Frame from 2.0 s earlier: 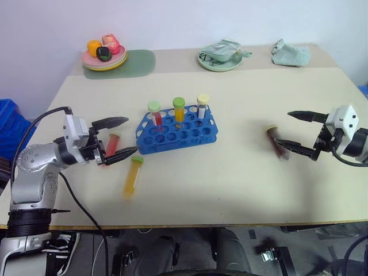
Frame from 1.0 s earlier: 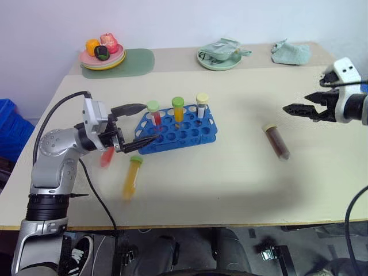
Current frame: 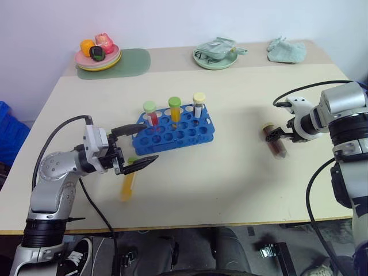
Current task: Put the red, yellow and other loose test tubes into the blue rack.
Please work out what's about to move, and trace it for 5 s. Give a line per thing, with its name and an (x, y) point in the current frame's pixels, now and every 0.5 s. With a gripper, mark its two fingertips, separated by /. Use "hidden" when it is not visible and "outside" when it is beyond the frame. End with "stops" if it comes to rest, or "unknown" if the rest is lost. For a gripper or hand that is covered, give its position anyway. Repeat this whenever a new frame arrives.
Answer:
brown test tube with cream cap: (275, 141) (275, 141) (252, 113) (221, 104) (203, 113) (198, 114) (198, 115) (194, 118) (197, 124) stops
red test tube with pale green cap: (105, 151) (105, 151) (105, 151) (104, 151) (101, 154) (99, 155) (98, 155) (98, 155) (99, 155) (100, 154) (102, 153)
left gripper: (148, 126)/(159, 156) (147, 126)/(159, 156) (146, 121)/(156, 151) (140, 115)/(149, 146) (137, 117)/(147, 148) (133, 119)/(143, 150) (130, 122)/(141, 152) (131, 120)/(142, 150) (132, 120)/(144, 150) (127, 128)/(139, 156) (102, 140)/(125, 155)
right gripper: (285, 135)/(266, 139) (279, 133)/(269, 140) (256, 109)/(245, 118) (225, 101)/(214, 108) (207, 109)/(197, 116) (203, 110)/(192, 117) (202, 111)/(192, 118) (199, 112)/(186, 120) (211, 110)/(193, 126) (235, 121)/(225, 147) (235, 130)/(236, 162)

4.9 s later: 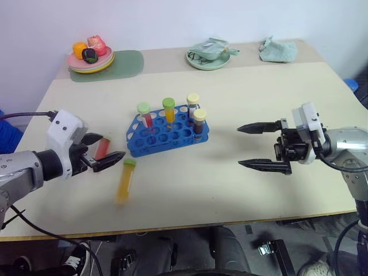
yellow test tube with green cap: (125, 181) (128, 179) (127, 180) (127, 180) (126, 180) (125, 178) (104, 158) (104, 111) (145, 106) (172, 112) (182, 118)
left gripper: (103, 136)/(126, 152) (95, 155)/(120, 165) (107, 165)/(127, 171) (116, 171)/(136, 174) (120, 172)/(135, 172) (121, 172)/(133, 171) (102, 151)/(111, 151) (99, 103)/(112, 106) (142, 96)/(153, 103) (171, 105)/(181, 113) (180, 110)/(190, 119)
right gripper: (237, 129)/(237, 162) (229, 131)/(232, 163) (227, 133)/(228, 166) (226, 134)/(227, 167) (226, 135)/(226, 168) (226, 134)/(225, 167) (226, 132)/(225, 164) (225, 128)/(223, 160) (228, 126)/(224, 156) (236, 125)/(230, 155) (240, 125)/(233, 156)

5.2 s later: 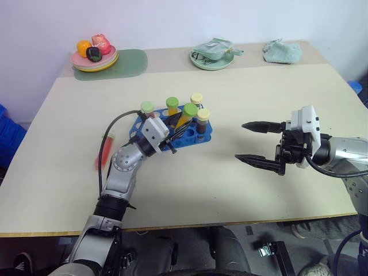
yellow test tube with green cap: (184, 120) (181, 121) (177, 124) (177, 129) (176, 129) (175, 129) stops
red test tube with pale green cap: (104, 151) (104, 151) (104, 151) (104, 151) (103, 152) (101, 154) (101, 155) (105, 156) (95, 156) (95, 156) (102, 113)
left gripper: (183, 112)/(193, 120) (178, 114)/(188, 120) (170, 109)/(185, 120) (146, 106)/(170, 123) (109, 121)/(129, 128) (92, 139)/(109, 138) (89, 144)/(111, 144) (93, 148)/(116, 147) (91, 150)/(109, 150) (92, 148)/(103, 149) (100, 106)/(112, 110)
right gripper: (241, 125)/(235, 156) (241, 122)/(235, 153) (241, 119)/(234, 150) (240, 119)/(234, 149) (236, 117)/(232, 147) (233, 116)/(229, 145) stops

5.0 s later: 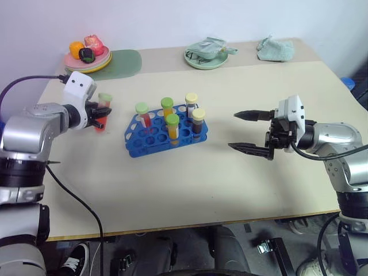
red test tube with pale green cap: (102, 113) (117, 106) (151, 126) (155, 126) (152, 126) (154, 125) (152, 124) (151, 124) (153, 127) (152, 132) (152, 133)
left gripper: (100, 106)/(112, 110) (111, 99)/(128, 104) (147, 118)/(160, 126) (150, 119)/(164, 125) (147, 120)/(161, 125) (148, 117)/(163, 121) (146, 117)/(161, 121) (144, 117)/(159, 121) (147, 118)/(163, 124) (143, 116)/(164, 130) (117, 121)/(137, 143)
right gripper: (233, 115)/(228, 144) (236, 113)/(231, 142) (239, 113)/(233, 141) (240, 113)/(234, 143) (241, 113)/(235, 143) (241, 113)/(235, 143) (241, 114)/(235, 143) (241, 114)/(235, 144) stops

